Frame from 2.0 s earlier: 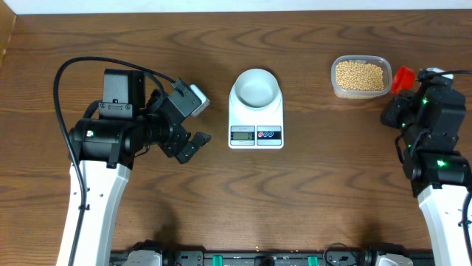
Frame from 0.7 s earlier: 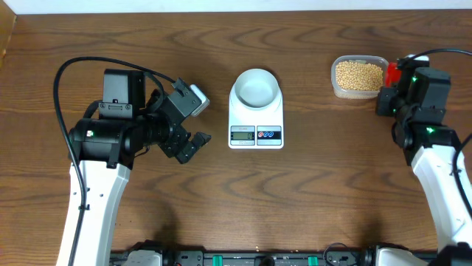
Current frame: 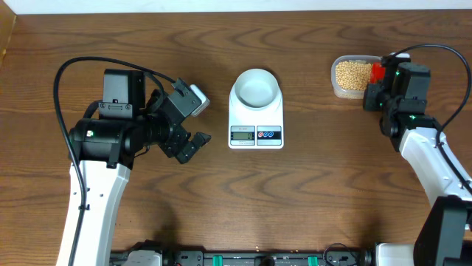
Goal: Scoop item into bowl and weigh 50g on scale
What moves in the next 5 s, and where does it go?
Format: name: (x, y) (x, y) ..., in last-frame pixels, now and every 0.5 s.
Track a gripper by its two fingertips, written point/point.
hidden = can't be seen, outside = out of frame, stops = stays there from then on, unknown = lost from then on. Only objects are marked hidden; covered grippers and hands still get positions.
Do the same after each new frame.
red measuring scoop: (378, 75) (377, 76) (376, 76) (376, 76) (375, 76) (374, 76) (373, 76) (372, 76) (369, 77) stops
robot's right gripper: (378, 84)/(378, 84) (375, 87)/(375, 87) (375, 87)/(375, 87) (373, 87)/(373, 87) (373, 87)/(373, 87) (370, 88)/(370, 88) (367, 89)/(367, 89) (365, 90)/(365, 90) (362, 90)/(362, 90) stops

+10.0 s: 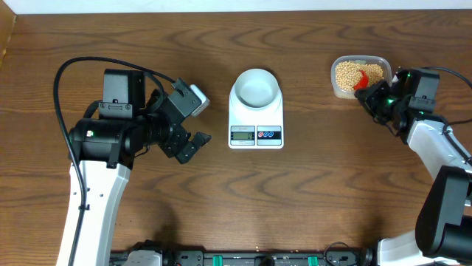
red measuring scoop: (361, 79) (361, 79) (361, 79) (361, 79) (361, 80) (361, 80) (361, 81) (364, 81) (366, 81) (369, 81) (370, 81)
robot's right gripper: (358, 92)/(358, 92) (358, 92)/(358, 92) (358, 92)/(358, 92) (358, 93)/(358, 93) (358, 93)/(358, 93) (361, 93)/(361, 93) (362, 93)/(362, 93) (368, 93)/(368, 93) (369, 93)/(369, 93) (376, 93)/(376, 93) (377, 92)/(377, 92)

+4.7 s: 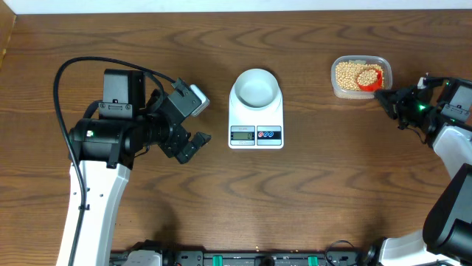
red measuring scoop: (371, 81) (370, 81) (368, 80) (367, 79) (365, 75) (362, 73) (356, 69) (346, 66) (318, 67) (297, 70) (282, 71)
robot's right gripper: (377, 93)/(377, 93) (376, 91)/(376, 91) (375, 90)/(375, 90) (374, 89)/(374, 89) (373, 86)/(373, 86) (371, 85)/(371, 85) (372, 81)/(372, 81) (356, 78)/(356, 78) (330, 79)/(330, 79) (310, 80)/(310, 80) (296, 84)/(296, 84)

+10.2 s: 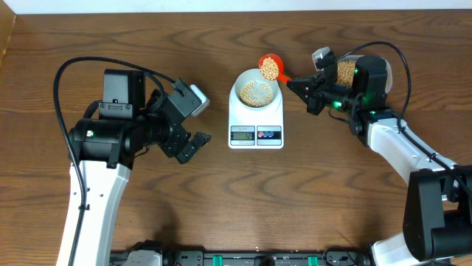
red measuring scoop: (274, 69) (273, 69) (267, 71) (267, 69) (266, 69) (266, 69) (267, 67) (274, 66) (307, 71) (340, 75) (365, 79)
robot's right gripper: (289, 83)/(289, 83) (287, 83)/(287, 83) (284, 84)/(284, 84) (284, 82)/(284, 82) (283, 84)/(283, 84) (283, 84)/(283, 84) (279, 84)/(279, 84) (287, 73)/(287, 73) (376, 72)/(376, 72) (376, 87)/(376, 87) (366, 93)/(366, 93)

